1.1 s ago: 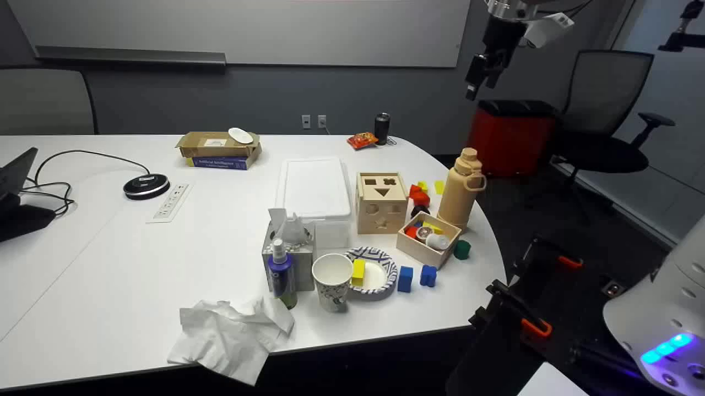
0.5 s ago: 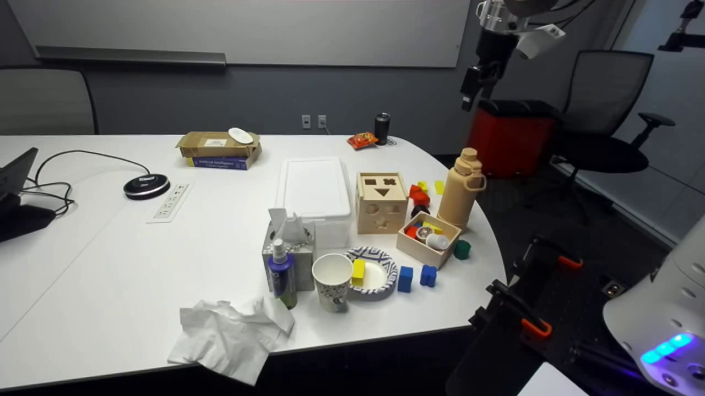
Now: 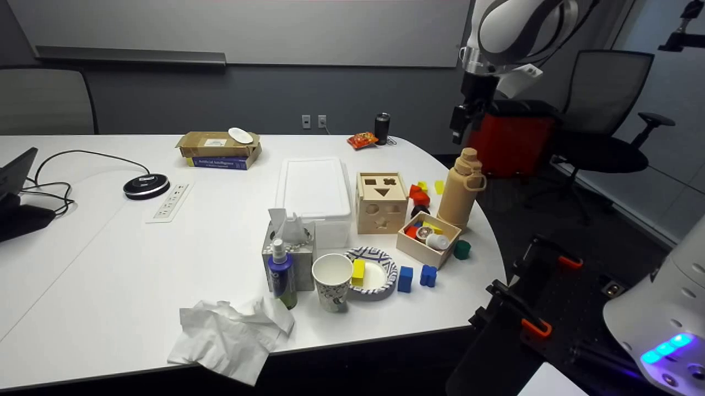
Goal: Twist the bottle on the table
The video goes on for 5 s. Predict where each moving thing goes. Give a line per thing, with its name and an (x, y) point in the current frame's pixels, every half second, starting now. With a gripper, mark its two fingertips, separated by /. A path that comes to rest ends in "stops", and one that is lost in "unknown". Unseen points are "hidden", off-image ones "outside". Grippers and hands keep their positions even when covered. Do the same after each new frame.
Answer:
gripper: (474, 129)/(457, 142) (473, 147)/(456, 160) (474, 146)/(457, 159) (470, 152)/(461, 159) (469, 152)/(460, 158) (468, 152)/(461, 159) (463, 153)/(459, 160) (459, 154)/(459, 160) (456, 153)/(459, 159) (448, 153)/(456, 158) (448, 153)/(459, 157)

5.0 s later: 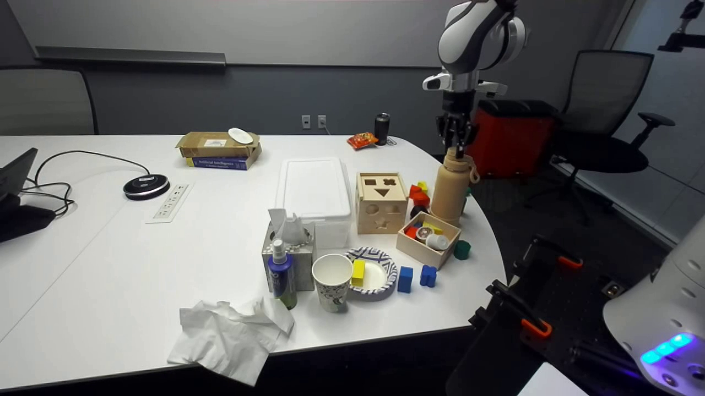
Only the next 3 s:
gripper: (448, 153)/(459, 157) (450, 153)/(462, 157) (447, 157)/(465, 162) (444, 163)/(469, 169) (444, 158)/(467, 164) (445, 140)/(459, 149) (451, 122)/(453, 133)

